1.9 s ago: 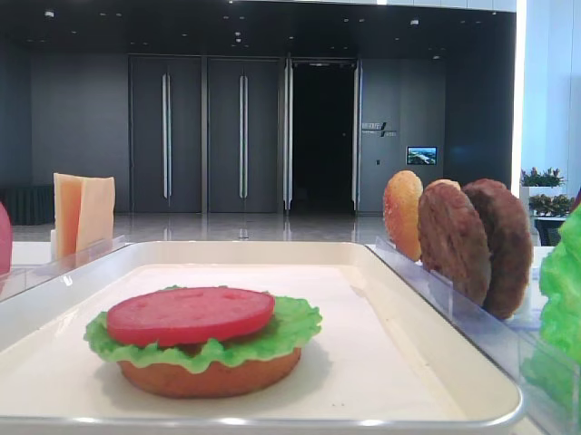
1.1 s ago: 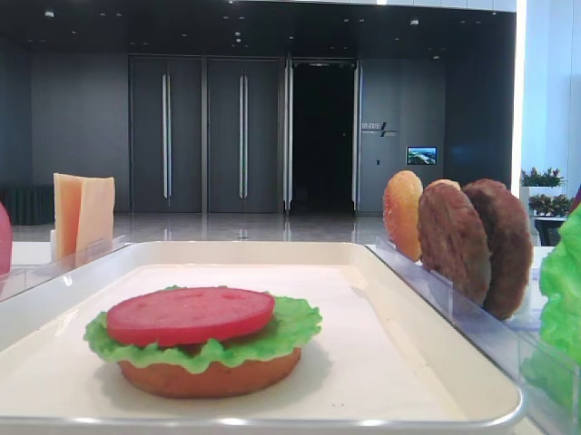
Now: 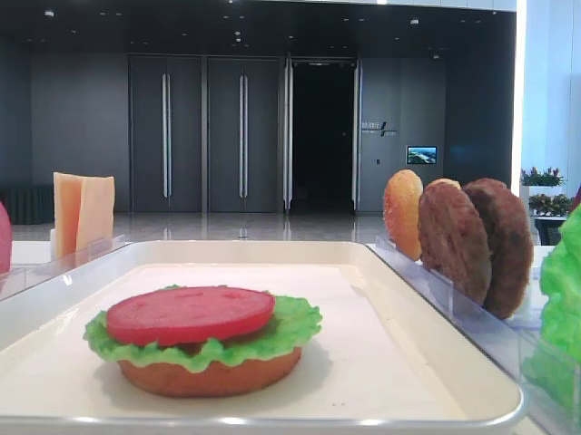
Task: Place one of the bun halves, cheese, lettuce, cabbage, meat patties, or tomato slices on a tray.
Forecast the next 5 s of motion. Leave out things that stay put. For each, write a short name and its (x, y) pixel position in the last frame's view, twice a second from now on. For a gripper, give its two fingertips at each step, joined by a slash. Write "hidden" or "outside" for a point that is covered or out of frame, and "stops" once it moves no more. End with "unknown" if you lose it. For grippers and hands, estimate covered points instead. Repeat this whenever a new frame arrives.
robot's right gripper: outside outside outside (548, 24)/outside outside/(504, 15) (386, 53)/(478, 71) (362, 130)/(450, 142) (364, 164)/(446, 174) (379, 169)/(460, 177) (374, 168)/(456, 178) (374, 168)/(455, 178)

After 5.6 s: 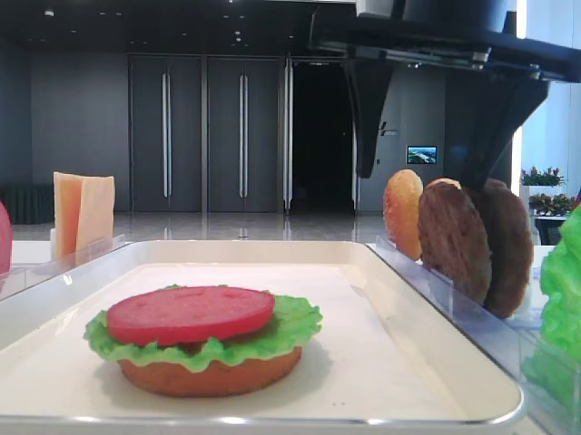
brown meat patty: (455, 246) (455, 246) (455, 246) (455, 246) (452, 247) (457, 241) (455, 162) (366, 83) (218, 5) (149, 75) (172, 212)
robot's right gripper: (372, 187)/(455, 196) (372, 214)/(455, 221) (409, 217)/(466, 216) (424, 228)/(455, 227) (429, 238)/(450, 236) (435, 230)/(456, 228) (438, 161)/(460, 160) (401, 37)/(425, 45) outside (182, 32)/(204, 57) (181, 185)/(203, 207)

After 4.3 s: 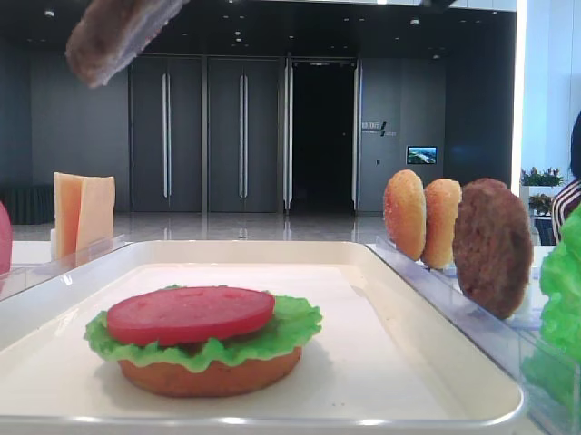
brown meat patty: (139, 14) (162, 152) (177, 235) (166, 226) (154, 209) (165, 214) (172, 224) (169, 236) (167, 248) (184, 264) (192, 280)
robot's right gripper: outside (181, 138)/(204, 160) (181, 209)/(203, 230) (174, 193)/(195, 215) (164, 177)/(183, 200) (173, 178)/(192, 200) (182, 192)/(202, 214) (181, 194)/(202, 216) (179, 219)/(200, 241) (165, 205)/(214, 255) (171, 83)/(259, 166)

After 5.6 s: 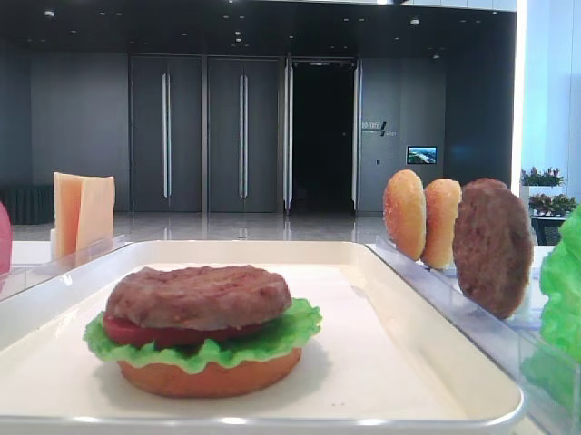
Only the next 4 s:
robot's right gripper: outside (541, 31)/outside outside outside outside outside outside outside outside

